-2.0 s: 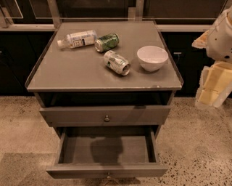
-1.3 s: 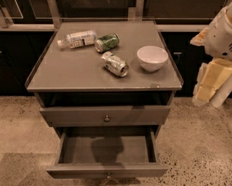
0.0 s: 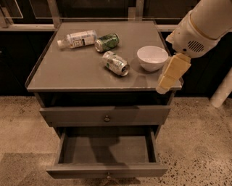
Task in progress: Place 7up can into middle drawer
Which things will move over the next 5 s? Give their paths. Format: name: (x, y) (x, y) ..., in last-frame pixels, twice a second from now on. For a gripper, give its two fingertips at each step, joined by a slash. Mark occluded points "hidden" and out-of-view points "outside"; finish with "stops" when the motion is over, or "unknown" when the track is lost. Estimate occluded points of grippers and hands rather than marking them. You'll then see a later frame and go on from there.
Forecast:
robot gripper: (161, 91)/(165, 85) (144, 80)/(149, 73) (130, 74)/(135, 66) (120, 71)/(126, 63) (115, 70)/(121, 62) (110, 70)/(116, 61) (107, 71)/(113, 61) (107, 77)/(114, 64) (108, 77)/(115, 64) (110, 74)/(115, 63) (111, 73)/(116, 63)

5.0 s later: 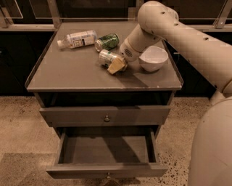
silver 7up can: (113, 61) (113, 60) (116, 63) (126, 69) (131, 75) (132, 80) (135, 95) (138, 106) (138, 114) (135, 127) (129, 139)
robot gripper: (111, 73)/(116, 63) (112, 72)/(117, 63) (116, 75)/(120, 66) (125, 82)/(132, 72) (129, 89)/(137, 78) (130, 94)/(138, 83) (131, 108)/(140, 97) (133, 119)/(142, 108) (132, 127)/(142, 117) (129, 138)/(139, 129) (123, 149)/(132, 141)

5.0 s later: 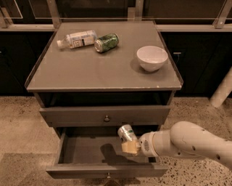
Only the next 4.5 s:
silver 7up can: (129, 139) (128, 141) (127, 145) (126, 148) (125, 148) (124, 148) (121, 145) stops
robot gripper: (123, 149)/(132, 141) (122, 150)/(131, 142) (121, 152)/(130, 145) (120, 153)/(129, 147) (119, 153)/(128, 147) (118, 151)/(126, 146) (116, 148)/(124, 143) (116, 149)/(124, 144) (114, 149)/(123, 143) (112, 149)/(122, 141)

